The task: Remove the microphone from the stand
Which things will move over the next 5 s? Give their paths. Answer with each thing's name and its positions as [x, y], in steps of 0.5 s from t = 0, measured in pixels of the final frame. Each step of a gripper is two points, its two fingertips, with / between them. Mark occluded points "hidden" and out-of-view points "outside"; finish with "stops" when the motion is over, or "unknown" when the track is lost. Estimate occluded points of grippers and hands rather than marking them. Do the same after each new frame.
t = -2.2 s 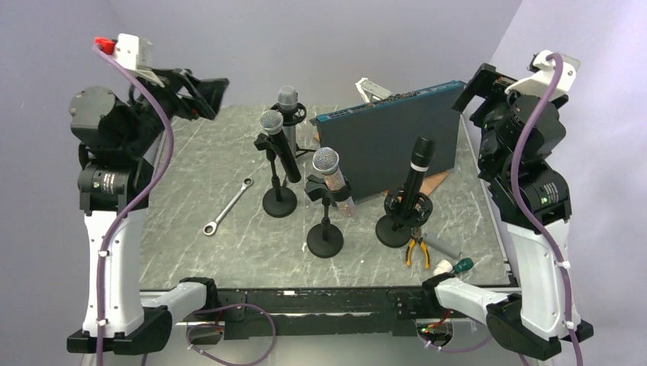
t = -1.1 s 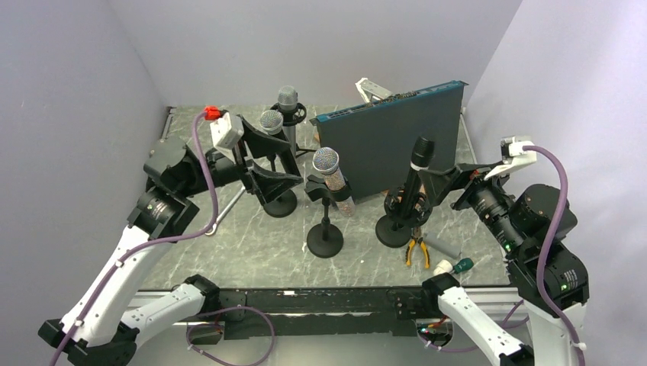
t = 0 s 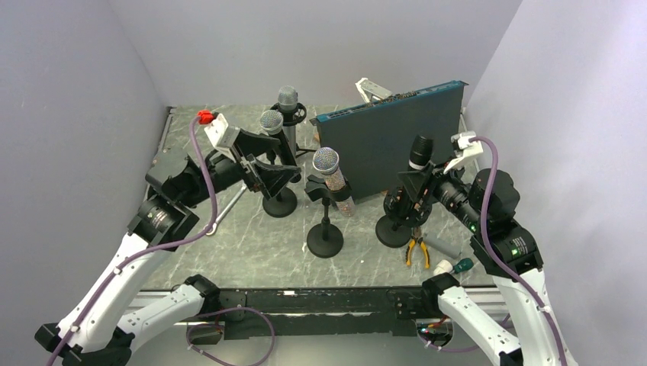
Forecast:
black microphone with white band: [412, 180] [417, 158] [421, 137] [418, 132] [414, 131] [387, 107] [308, 74] [212, 74] [203, 113] [232, 136] [238, 146]
robot's left gripper: [281, 142]/[300, 166] [302, 132]/[318, 163] [361, 124]/[378, 156] [390, 126]/[406, 154] [405, 146]/[410, 156] [396, 132]/[403, 144] [308, 74]/[319, 85] [198, 85]/[212, 87] [202, 122]/[213, 120] [233, 146]/[241, 144] [238, 155]/[246, 153]
robot's right gripper: [399, 171]/[409, 169] [406, 148]/[416, 145] [402, 131]/[411, 125] [393, 129]/[400, 122] [392, 128]/[398, 121] [396, 134]/[418, 116] [414, 132]/[441, 122] [405, 135]/[434, 128] [396, 141]/[426, 136] [429, 143]/[460, 158] [436, 150]/[471, 163]

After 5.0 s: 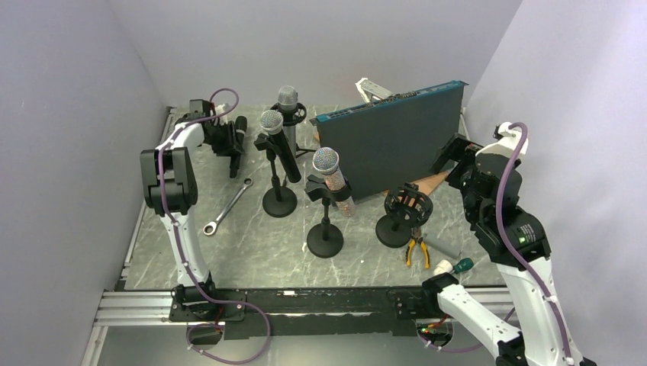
robot's left gripper: [238, 155]/[246, 153] [240, 157]/[247, 155] [238, 158]/[248, 155] [230, 150]/[246, 145] [202, 115]/[229, 111] [262, 91]/[288, 116] [276, 120]/[296, 154] [280, 130]/[299, 167] [282, 132]/[302, 169] [283, 135]/[303, 172] [285, 138]/[305, 175]
robot's right gripper: [439, 149]/[473, 163] [425, 158]/[460, 166] [421, 160]/[455, 166] [422, 162]/[456, 167] [418, 167]/[452, 170] [412, 176]/[440, 177] [410, 180]/[432, 184] [413, 184]/[429, 188] [409, 181]/[424, 185] [404, 188]/[418, 193] [399, 194]/[415, 200]

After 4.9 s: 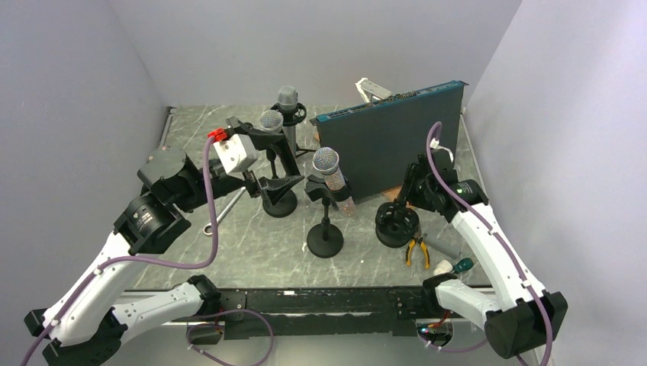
robot's left gripper: [285, 137]/[305, 174] [287, 140]/[308, 176] [296, 153]/[314, 189] [289, 173]/[309, 199] [290, 170]/[311, 194] [314, 178]/[328, 207] [314, 173]/[322, 204] [323, 180]/[325, 207] [322, 190]/[323, 202] stops
robot's right gripper: [400, 196]/[415, 201] [397, 186]/[424, 194] [385, 171]/[412, 169] [345, 180]/[365, 164] [321, 179]/[338, 164] [326, 172]/[336, 162] [322, 178]/[330, 168] [321, 180]/[329, 169] [319, 181]/[327, 171] [320, 164]/[329, 152] [318, 167]/[325, 155]

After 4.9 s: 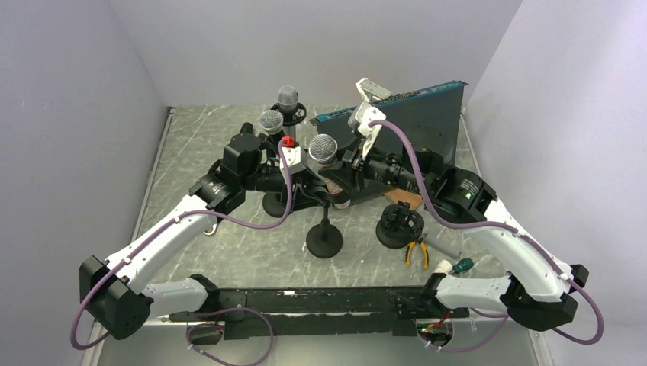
glittery microphone with silver head: [331, 170] [329, 171] [327, 172] [323, 160] [334, 136] [353, 140] [325, 141] [309, 151] [284, 149] [204, 130] [190, 141]
robot's left gripper: [325, 187]/[326, 203] [321, 186]/[324, 211] [323, 184]/[325, 209] [325, 191]/[326, 203] [325, 187]/[326, 203] [305, 169]/[314, 202] [301, 143]/[311, 175] [312, 157]/[315, 170] [287, 154]/[295, 165] [196, 134]/[213, 135] [174, 145]/[185, 140]
robot's right gripper: [319, 168]/[327, 155] [318, 169]/[325, 156] [316, 170]/[323, 157] [311, 161]/[317, 148] [332, 132]/[342, 118] [356, 128]/[368, 120] [322, 129]/[331, 121] [306, 140]/[312, 133] [304, 144]/[323, 128] [340, 133]/[366, 120] [338, 144]/[365, 131]

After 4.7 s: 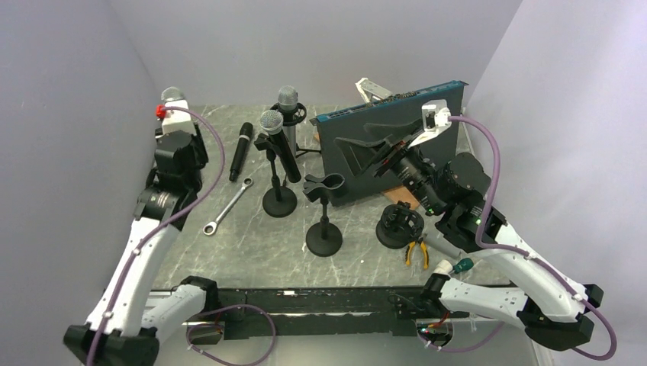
glittery microphone with silver head: [179, 131] [196, 147] [213, 162] [224, 166] stops
robot's left gripper: [180, 142]/[195, 139] [186, 155]/[195, 150] [213, 167]/[221, 162] [223, 170]/[232, 166] [220, 170]/[232, 165] [214, 153]/[228, 148] [210, 148]/[230, 148] [279, 169]/[290, 188] [315, 177]/[325, 196] [318, 178]/[325, 189] [316, 195]/[321, 203]
robot's right gripper: [338, 137]/[365, 124] [339, 145]/[366, 132] [341, 148]/[367, 135] [345, 149]/[372, 137] [349, 154]/[376, 143] [342, 177]/[369, 165] [331, 186]/[357, 173] [330, 187]/[355, 173] [328, 183]/[346, 173] [329, 180]/[341, 173] [329, 190]/[339, 186]

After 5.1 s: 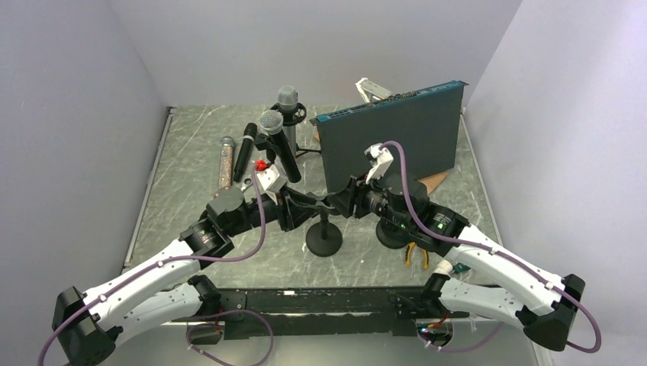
black microphone with silver head: [280, 145] [280, 145] [280, 145] [281, 145] [282, 145] [286, 147] [290, 152] [290, 155] [288, 154] [310, 141] [332, 145]
black round-base stand with narrow clip: [276, 180] [276, 180] [276, 180] [276, 180] [276, 180] [276, 184] [278, 191] stops
robot's left gripper: [316, 202]/[321, 209] [297, 175]/[315, 197] [245, 160]/[278, 173] [226, 194]/[258, 200] [229, 195]/[261, 202] [230, 172]/[258, 181] [244, 156]/[266, 173] [257, 153]/[275, 171] [270, 159]/[275, 165] [270, 159]/[274, 164] [265, 156]/[278, 173]
robot's right gripper: [329, 197]/[338, 193] [323, 191]/[342, 183] [291, 161]/[318, 147] [262, 143]/[288, 130] [257, 131]/[273, 124] [254, 142]/[266, 130] [265, 151]/[273, 139] [264, 155]/[270, 142] [262, 155]/[269, 142] [266, 142]/[276, 129] [320, 129]/[334, 116]

